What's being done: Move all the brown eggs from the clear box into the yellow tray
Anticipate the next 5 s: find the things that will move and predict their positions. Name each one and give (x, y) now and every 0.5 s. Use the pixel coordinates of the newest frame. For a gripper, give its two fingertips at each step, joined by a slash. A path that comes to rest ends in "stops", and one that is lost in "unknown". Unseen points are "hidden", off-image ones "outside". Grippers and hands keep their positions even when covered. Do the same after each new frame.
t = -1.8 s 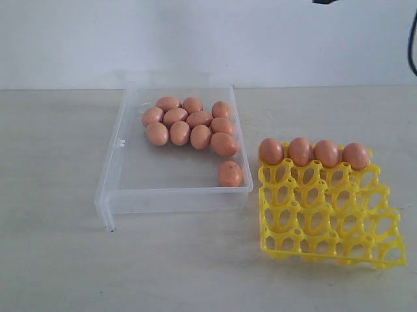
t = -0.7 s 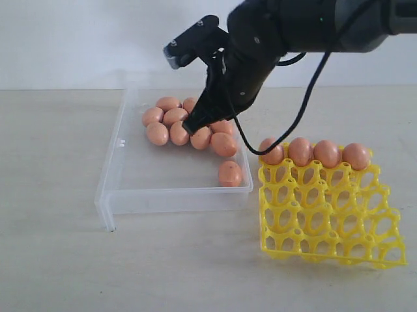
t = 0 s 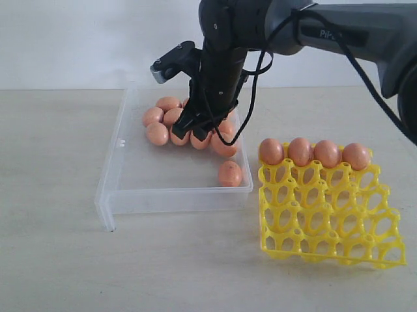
clear plastic box: (177, 153) (177, 153) (190, 153) stops
brown egg: (223, 144) (223, 144) (230, 149) (224, 144) (218, 140) (210, 124) (222, 117) (293, 110) (301, 120) (290, 135) (278, 150)
brown egg: (230, 174) (230, 174) (242, 173) stops
brown egg: (201, 136) (201, 136) hidden hidden hidden (218, 138) (232, 145) (236, 146) stops
brown egg: (157, 134) (157, 134) (166, 135) (168, 135) (170, 135) (174, 136) stops
brown egg: (180, 133) (180, 133) (188, 133) (190, 134) (192, 134) (196, 135) (199, 135) stops
brown egg: (153, 117) (153, 117) (161, 118) (163, 118) (165, 119) stops
brown egg: (175, 118) (175, 118) (183, 118) hidden hidden hidden (188, 119) stops
brown egg: hidden (199, 120) (207, 120) hidden hidden hidden (208, 120) stops
brown egg: (222, 127) (224, 129) hidden hidden hidden (230, 124) stops
robot's right gripper: (200, 136)/(213, 123) (205, 137)/(221, 122) (214, 154)/(230, 141) (215, 152)/(229, 141) (205, 138)/(221, 128) (188, 122)/(205, 116) (188, 104)/(208, 100) (279, 86)/(299, 85) (300, 106)/(311, 104) (287, 134)/(295, 131) (262, 133)/(271, 128)

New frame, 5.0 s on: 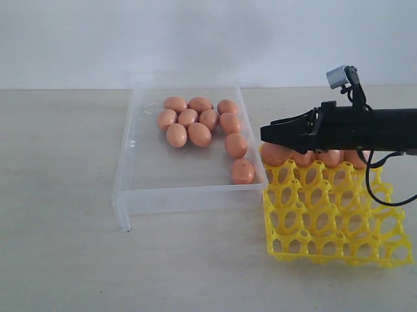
brown egg: (278, 150) (272, 157) (274, 162) (276, 166) (277, 170) stops
robot's right gripper: (262, 133)/(271, 128) (250, 146)/(260, 139) (252, 153)/(262, 145) (253, 155)/(264, 146) (246, 131)/(256, 122) (234, 28)/(235, 27) (206, 55)/(206, 55) (278, 28)/(278, 28) outside outside (262, 84)/(262, 84)

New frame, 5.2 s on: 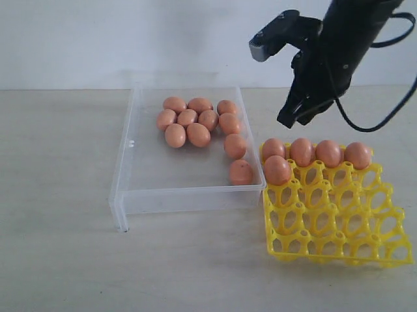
brown egg: (241, 172) (241, 172) (241, 172) (241, 172) (230, 175) (231, 166) (231, 157) (256, 119) (281, 81) hidden (416, 16)
robot's right gripper: (299, 115)/(299, 115) (216, 142)/(216, 142) (209, 151)/(239, 144) (211, 162)/(242, 157) (216, 183)/(246, 178) (221, 187)/(242, 183) (217, 167)/(238, 162) (211, 97)/(233, 92) (260, 97)/(286, 92) outside outside/(416, 15)

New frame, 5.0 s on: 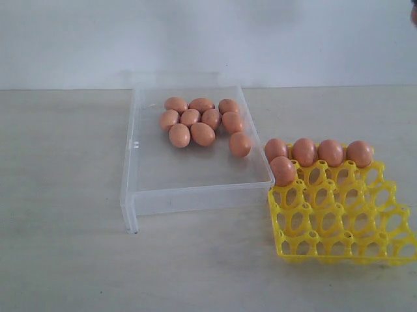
brown egg: (416, 16) (342, 99) (309, 153) (304, 163) (306, 165) (308, 166) (311, 167) stops
robot's right gripper: outside/(416, 15) (317, 116)/(326, 116) (303, 158)/(318, 149) (290, 174)/(302, 162) (295, 170)/(309, 161) (293, 170)/(311, 159) (297, 132)/(317, 121) (195, 45)/(197, 45) (192, 65)/(193, 65) (179, 156)/(179, 156) (205, 145)/(220, 131)

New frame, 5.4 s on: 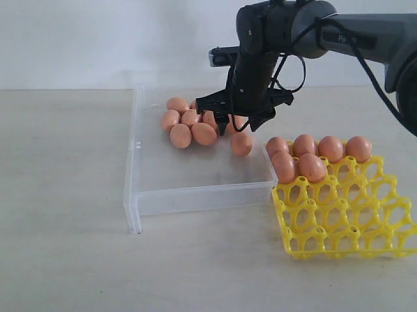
brown egg: (241, 144) (235, 145) (231, 143) (228, 136) (226, 130) hidden hidden (416, 29) hidden (356, 97) (347, 148)
robot's right gripper: (223, 131)/(252, 127) (218, 141)/(247, 139) (220, 145)/(240, 144) (222, 146)/(242, 145) (218, 142)/(239, 137) (194, 135)/(217, 130) (275, 97)/(303, 91) outside outside (350, 120)/(365, 121) (330, 153)/(346, 147)

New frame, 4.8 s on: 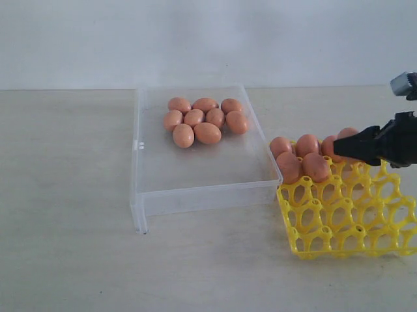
brown egg: (349, 144) (345, 155) (343, 163) stops
brown egg: (183, 136) (183, 136) (183, 136) (183, 136) (183, 136) (183, 136) (183, 136) (183, 136) (166, 141) (183, 158) (199, 170)
brown egg: (207, 133) (207, 133) (207, 133) (207, 133) (207, 133) (207, 133) (207, 133) (207, 133) (192, 130) stops
brown egg: (173, 121) (173, 121) (173, 121) (173, 121) (173, 121) (173, 121) (173, 121) (173, 121) (161, 120) (162, 120) (166, 120)
robot's right gripper: (337, 145)/(353, 143) (329, 163)/(345, 160) (328, 159)/(347, 156) (330, 114)/(349, 112) (267, 55)/(271, 54) (196, 100)/(197, 99) (220, 112)/(220, 112) (207, 107)/(207, 107) (206, 133)/(206, 133) (199, 149)/(208, 132) (192, 120)/(208, 107)

